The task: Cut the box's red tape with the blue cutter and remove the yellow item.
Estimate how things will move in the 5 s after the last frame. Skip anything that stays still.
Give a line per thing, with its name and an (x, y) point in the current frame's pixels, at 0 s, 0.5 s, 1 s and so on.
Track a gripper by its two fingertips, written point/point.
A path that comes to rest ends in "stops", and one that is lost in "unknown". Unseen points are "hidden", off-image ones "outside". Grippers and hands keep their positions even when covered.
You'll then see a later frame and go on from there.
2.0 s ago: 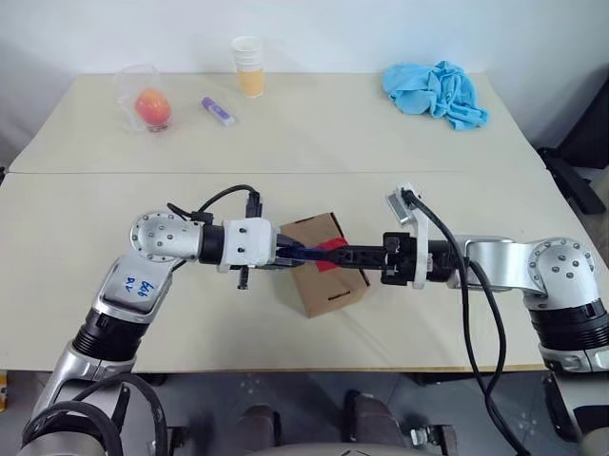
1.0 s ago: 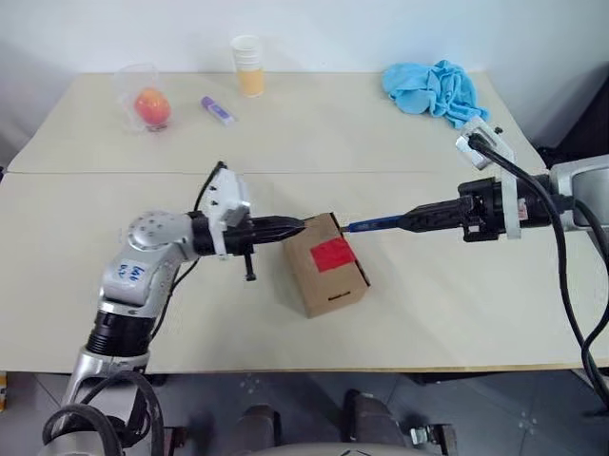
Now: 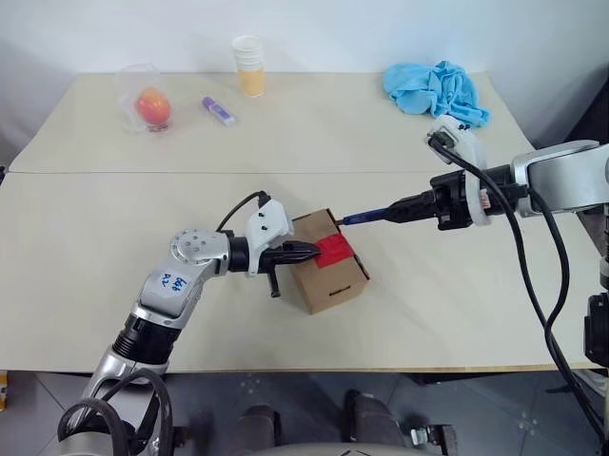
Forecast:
blue cutter: (376, 215) (375, 215) (377, 221) (377, 223) (368, 219) (372, 224) (375, 227) (383, 241) (390, 262) (430, 230) (462, 221)
left gripper: (322, 249)/(321, 252) (324, 251)/(323, 254) (325, 251)/(324, 254) (328, 250)/(327, 253) (333, 247)/(332, 249) (336, 248)/(335, 250) (336, 248)/(335, 251) (338, 249)/(337, 253) (338, 251)/(337, 254) (324, 258)/(323, 261) (290, 257)/(289, 260)
right gripper: (378, 213)/(379, 217) (376, 213)/(377, 216) (375, 219)/(376, 222) (373, 223)/(374, 225) (367, 217)/(368, 220) (370, 227)/(372, 230) (374, 233)/(376, 236) (387, 256)/(389, 258) (401, 280)/(402, 283) (441, 252)/(442, 255) (464, 240)/(463, 243)

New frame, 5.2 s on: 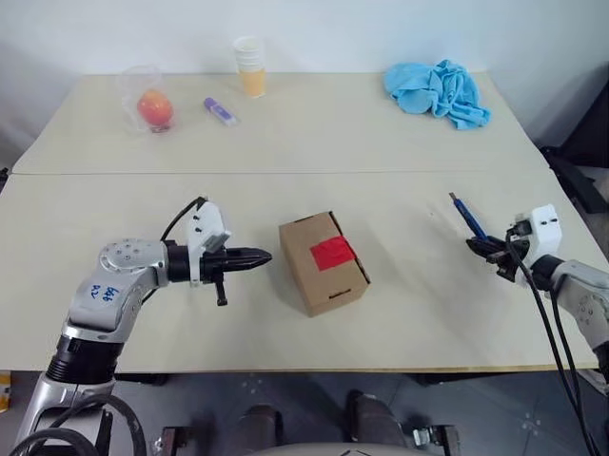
cardboard box with red tape: (324, 263) (321, 263) (322, 263) (309, 277) (306, 280) (306, 280) (308, 282) (312, 283) (321, 283) stops
blue cutter: (473, 224) (455, 231) (461, 234) (458, 233) (456, 232) (456, 232) (455, 233) (457, 236) stops
left gripper: (272, 255)/(271, 257) (268, 266)/(268, 269) (292, 276)/(292, 278) (280, 284)/(280, 287) (243, 283)/(243, 286) (303, 268)/(302, 271) (303, 271)/(302, 274) (306, 272)/(305, 275) stops
right gripper: (468, 239)/(466, 242) (431, 225)/(422, 238) (349, 258)/(348, 262) (337, 282)/(337, 286) (381, 254)/(369, 269) (358, 259)/(335, 277) (364, 267)/(340, 286) (362, 264)/(338, 283) (361, 265)/(344, 277) (364, 269)/(358, 274) (373, 269)/(356, 280)

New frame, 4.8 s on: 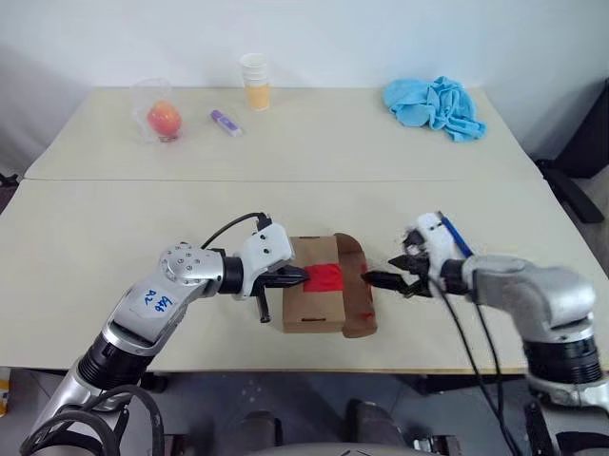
cardboard box with red tape: (324, 284) (324, 284) (323, 284) (355, 279) (406, 260) (411, 258) (402, 259) (401, 259) (405, 259) (415, 259) (399, 267)
blue cutter: (459, 239) (458, 239) (456, 239) (465, 241) (468, 238) (471, 238) (471, 237) (470, 237) (469, 238) (472, 241) (474, 240)
left gripper: (310, 275)/(309, 277) (308, 275)/(307, 278) (308, 274)/(307, 277) (339, 273)/(338, 276) (376, 271)/(375, 274) (368, 275)/(367, 278) (353, 280)/(352, 282) (360, 276)/(359, 279) (380, 267)/(379, 270) (393, 262)/(392, 265) (357, 270)/(356, 273)
right gripper: (387, 261)/(361, 276) (352, 281)/(349, 285) (344, 287)/(342, 291) (377, 281)/(376, 285) (429, 253)/(427, 256) (426, 246)/(425, 250) (412, 246)/(410, 250) (412, 245)/(410, 248) (422, 242)/(420, 246) (445, 244)/(444, 248) (436, 256)/(435, 260)

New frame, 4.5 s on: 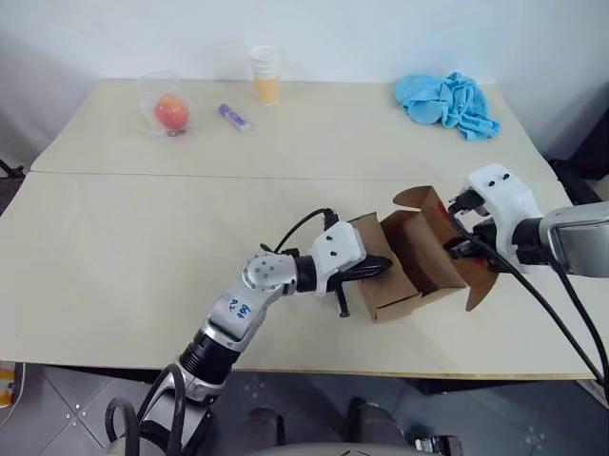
cardboard box with red tape: (415, 259) (399, 267) (383, 276) (376, 273) (379, 271) (380, 270) (380, 270) (383, 270) (381, 268) (382, 269) (376, 269)
blue cutter: (472, 241) (474, 240) (477, 238) (467, 237) (467, 239) (468, 240) (467, 239) (470, 239) (461, 236) (461, 237) (456, 234)
yellow plush toy: hidden hidden (352, 274) (341, 275) (341, 275) (342, 274) (340, 273) (342, 272) (328, 209) (219, 210) (158, 247)
left gripper: (393, 262)/(392, 265) (357, 270)/(356, 273) (322, 277)/(321, 281) (238, 252)/(254, 277) (201, 238)/(217, 275) (275, 240)/(280, 281) (345, 248)/(344, 286) (351, 256)/(351, 278) (327, 196)/(330, 207) (208, 200)/(217, 205) (132, 236)/(158, 248)
right gripper: (445, 244)/(444, 248) (436, 256)/(435, 260) (427, 269)/(426, 273) (460, 241)/(446, 268) (488, 233)/(467, 286) (488, 253)/(463, 311) (489, 264)/(459, 320) (491, 266)/(459, 323) (472, 255)/(443, 312) (414, 243)/(396, 301) (390, 239)/(379, 296)

